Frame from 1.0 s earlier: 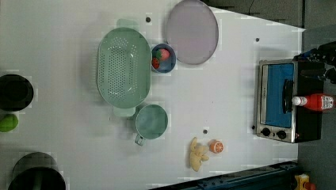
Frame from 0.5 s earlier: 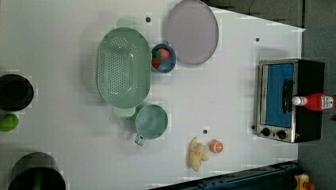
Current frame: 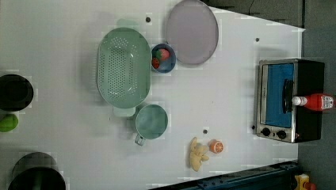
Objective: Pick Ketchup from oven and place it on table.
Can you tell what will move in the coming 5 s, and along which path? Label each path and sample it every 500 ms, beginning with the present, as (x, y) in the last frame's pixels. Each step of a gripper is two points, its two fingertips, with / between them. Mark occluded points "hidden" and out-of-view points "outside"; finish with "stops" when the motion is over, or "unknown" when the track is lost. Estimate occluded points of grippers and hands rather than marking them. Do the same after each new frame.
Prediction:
red plush ketchup bottle: (317, 102) (317, 102) (317, 102) (317, 102) (317, 103) (321, 101) (326, 99) (333, 89) (315, 81) (258, 97) (217, 105)
black two-finger gripper: outside outside (327, 91)/(330, 113) (315, 92)/(317, 114) (317, 95)/(317, 114) (322, 93)/(322, 112) (326, 90)/(327, 110) outside (299, 61)/(312, 81) (252, 82)/(264, 99) (214, 94)/(224, 108)

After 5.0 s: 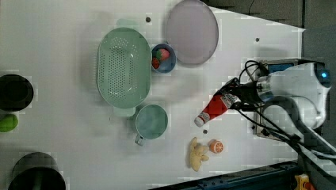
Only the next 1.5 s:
red plush ketchup bottle: (217, 105) (209, 104) (206, 102) (204, 101)
black two-finger gripper: (215, 94)/(224, 108) (208, 94)/(217, 108) (231, 83)/(242, 101) (244, 77)/(255, 98)

